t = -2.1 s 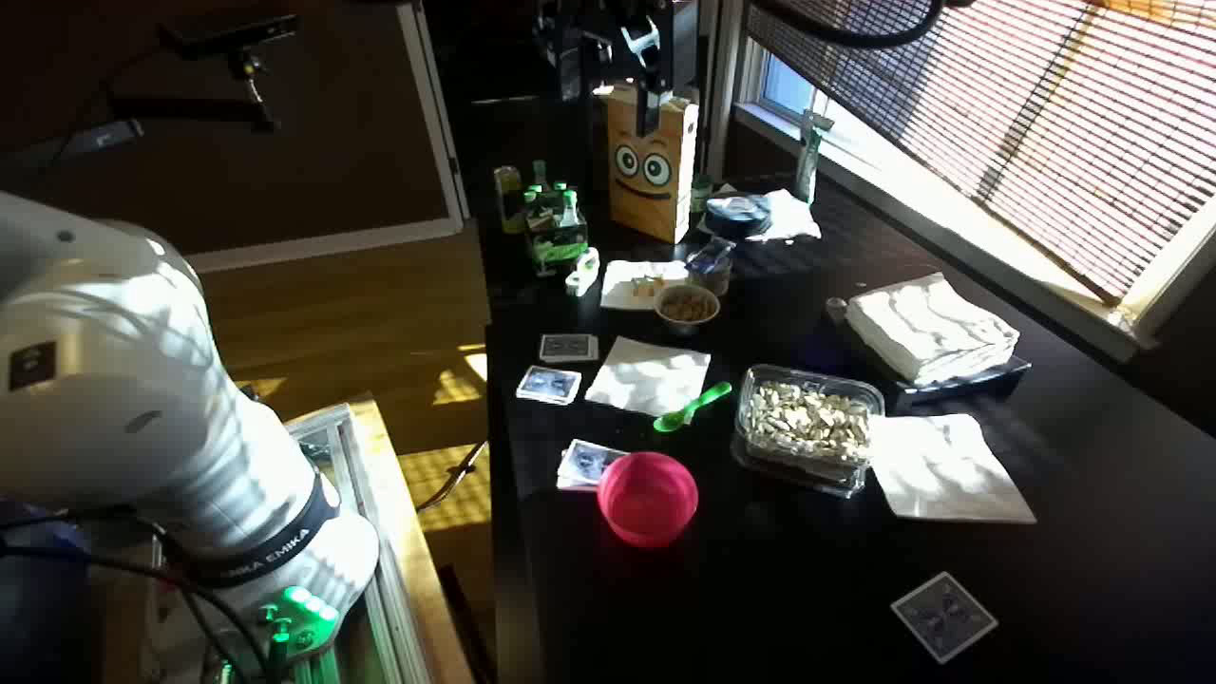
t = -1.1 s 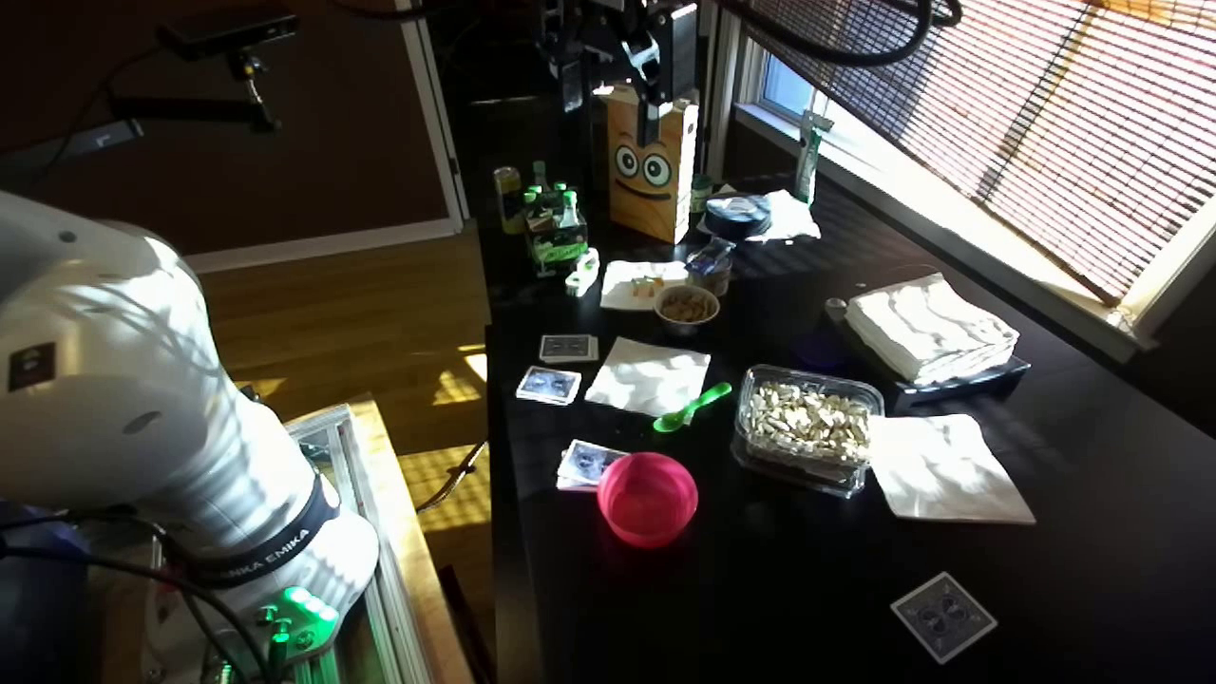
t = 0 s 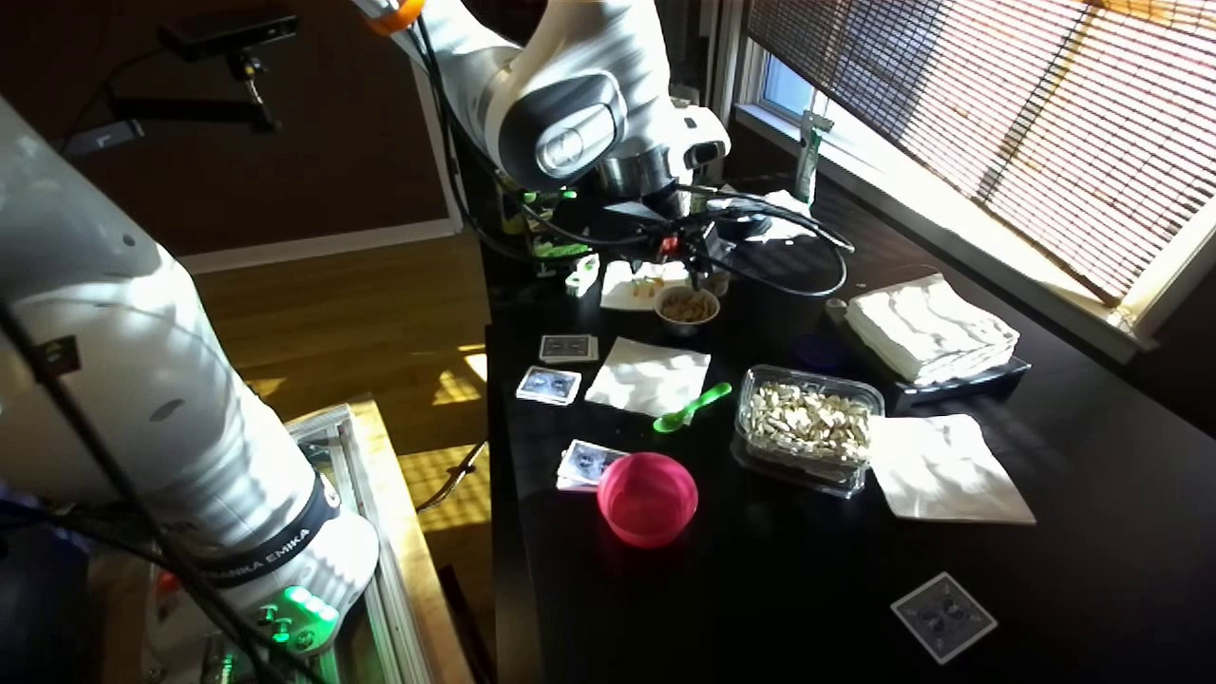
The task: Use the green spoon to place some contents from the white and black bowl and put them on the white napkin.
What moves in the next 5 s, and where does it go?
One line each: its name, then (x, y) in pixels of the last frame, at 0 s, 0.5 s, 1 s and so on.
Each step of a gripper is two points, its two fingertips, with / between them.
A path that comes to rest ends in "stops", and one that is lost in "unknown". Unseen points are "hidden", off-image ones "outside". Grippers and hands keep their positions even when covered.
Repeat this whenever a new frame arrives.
clear plastic container of seeds: (808, 429) (808, 429) (808, 429) (808, 429) (808, 429) (808, 429) (814, 432) (821, 435) (827, 437) stops
gripper: (699, 284)/(642, 269) (702, 293)/(645, 277) (685, 339)/(635, 318) (701, 361)/(653, 339) (724, 376)/(677, 352) (729, 386)/(682, 362) (738, 394)/(692, 369) (744, 395)/(698, 370) (748, 395)/(704, 372) (747, 402)/(708, 382) (742, 408)/(709, 390)

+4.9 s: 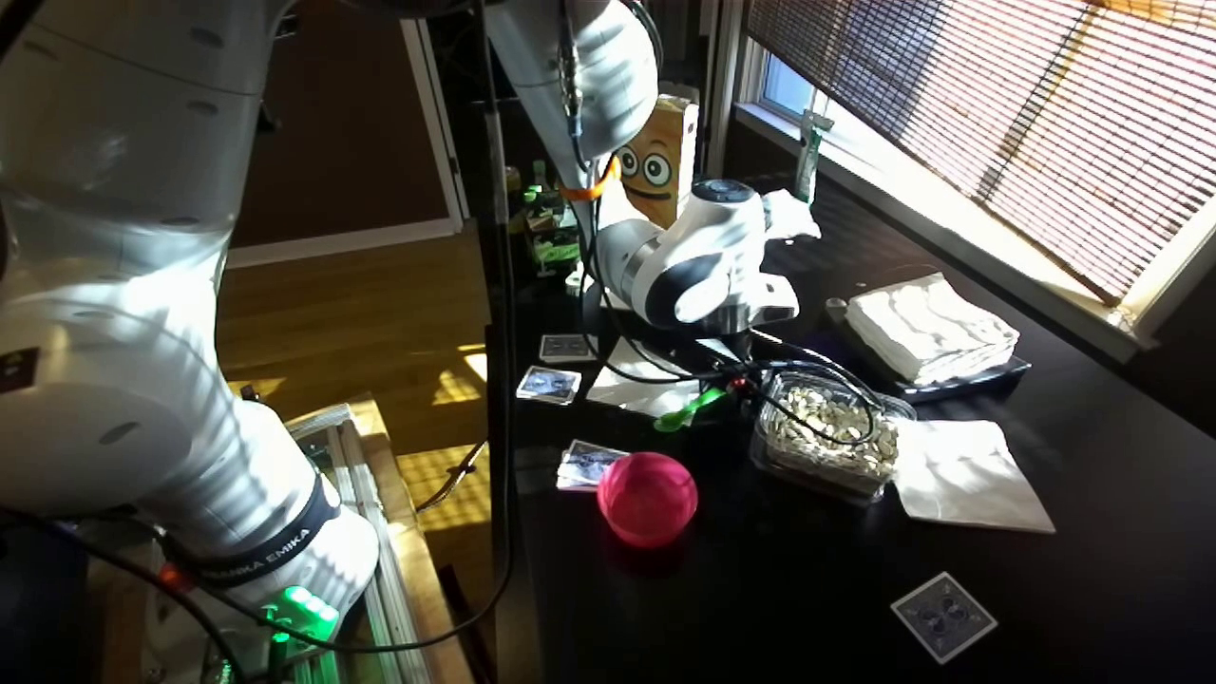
green spoon: (692, 407) (692, 407) (692, 407) (692, 407) (692, 407) (692, 407) (692, 407) (693, 408) (696, 409) (691, 371) (685, 332)
gripper: (742, 408)/(708, 389) (744, 408)/(707, 389) (739, 413)/(693, 388) (739, 409)/(692, 384) (736, 410)/(692, 386) (740, 406)/(697, 383) (743, 407)/(702, 384) (736, 409)/(708, 393) (729, 402)/(718, 395) (729, 387)/(717, 380) (723, 321)/(712, 315)

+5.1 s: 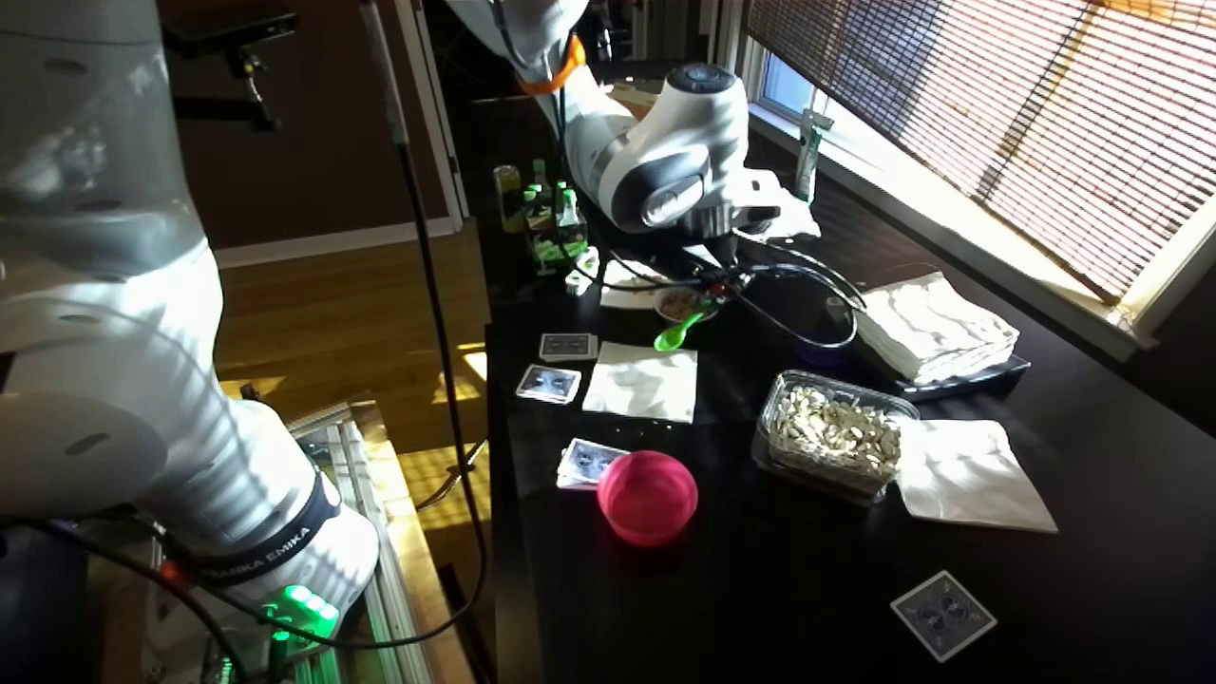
green spoon: (684, 327) (653, 249) (665, 224) (665, 228) (665, 230) hidden hidden hidden hidden hidden hidden
gripper: (718, 308)/(706, 302) (681, 218)/(669, 214) (687, 180)/(674, 177) (688, 182)/(674, 179) (691, 187)/(679, 183) (693, 203)/(681, 198) (689, 208)/(677, 204) (706, 209)/(693, 205) (721, 217)/(708, 214) (725, 222)/(713, 218) (725, 226)/(713, 222)

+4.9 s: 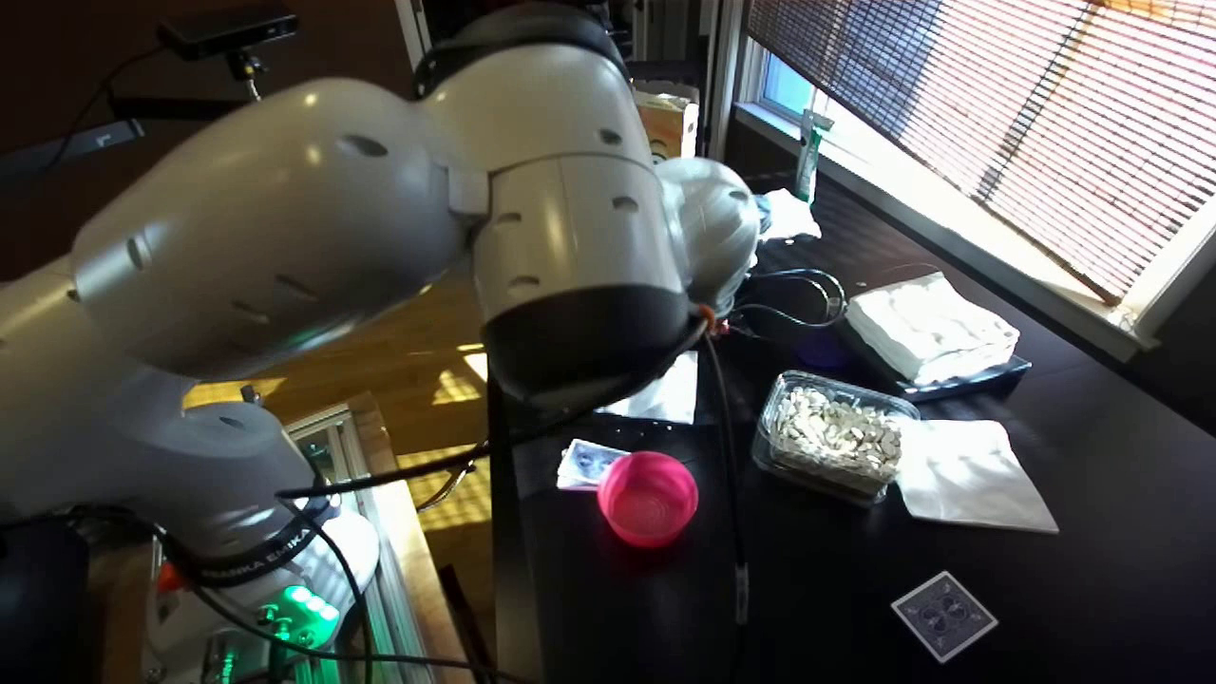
gripper: (728, 227)/(715, 223) (718, 226)/(706, 222) (716, 234)/(703, 231) (708, 236)/(695, 234) (705, 240)/(693, 237) (707, 243)/(695, 240) (706, 251)/(694, 248) (704, 250)/(692, 248) (705, 257)/(693, 255) (701, 261)/(689, 259) (695, 264)/(683, 263)

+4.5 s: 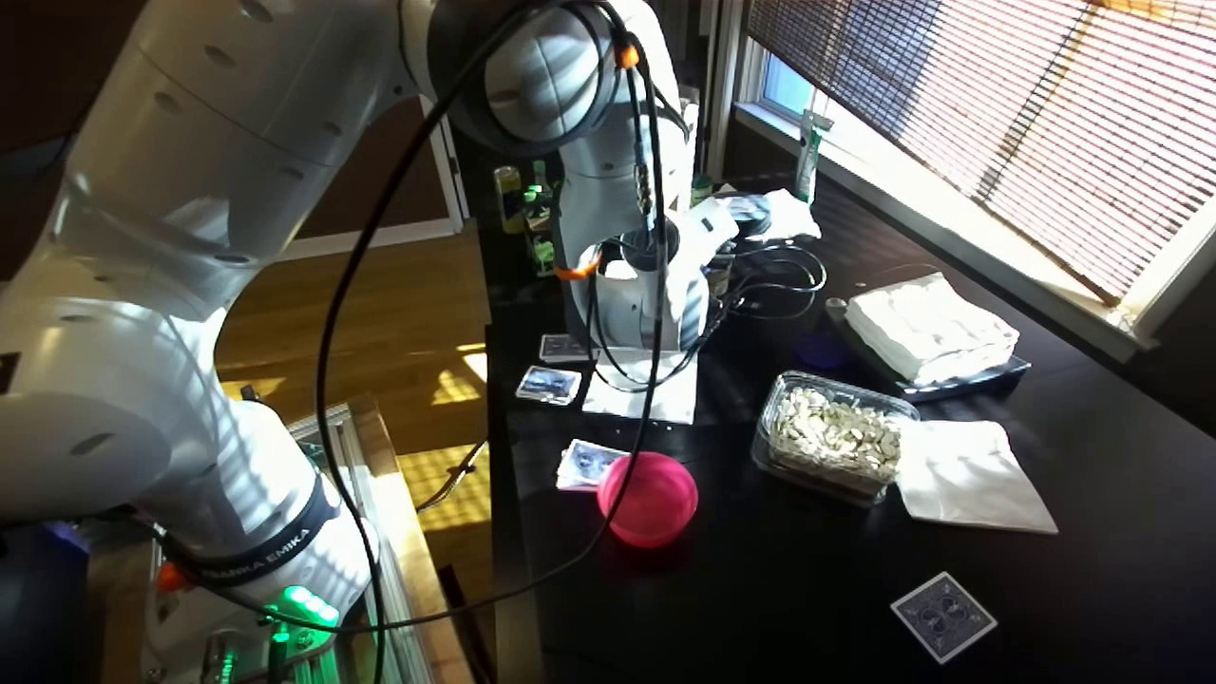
gripper: (700, 261)/(688, 260) (695, 264)/(683, 263) (695, 265)/(683, 264) (699, 267)/(687, 266) (700, 268)/(688, 267) (696, 267)/(684, 266) (697, 262)/(685, 262) (699, 255)/(687, 255) (702, 246)/(689, 246) (705, 237)/(693, 235) (711, 237)/(699, 234)

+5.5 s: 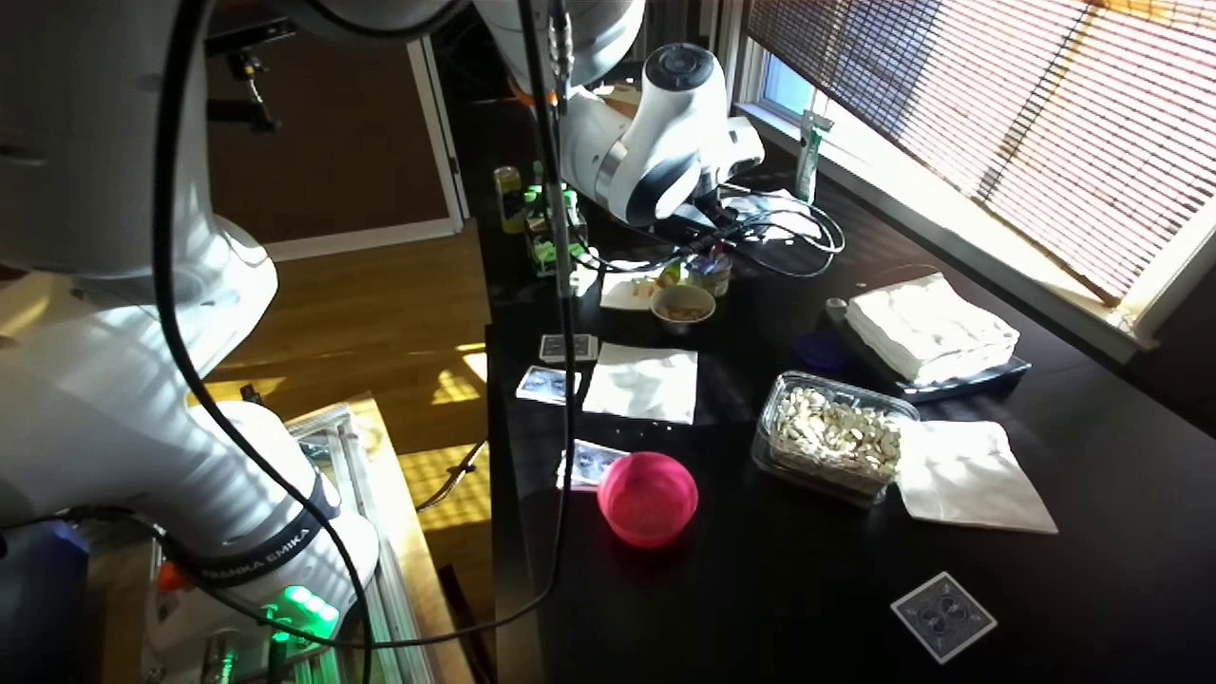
green spoon: (682, 266) (668, 277) (658, 287) (654, 296) hidden hidden hidden hidden hidden (654, 306) (671, 321)
brown cereal pieces: (667, 279) (653, 290) (642, 299) (637, 308) hidden hidden hidden hidden hidden (635, 378) (635, 378)
gripper: (704, 237)/(692, 233) (693, 248)/(681, 243) (682, 256)/(670, 251) (674, 255)/(661, 251) (670, 264)/(657, 259) (663, 272)/(651, 266) (663, 279)/(651, 273) (662, 277)/(649, 272) (663, 260)/(651, 255) (671, 265)/(658, 261) (695, 299)/(681, 296)

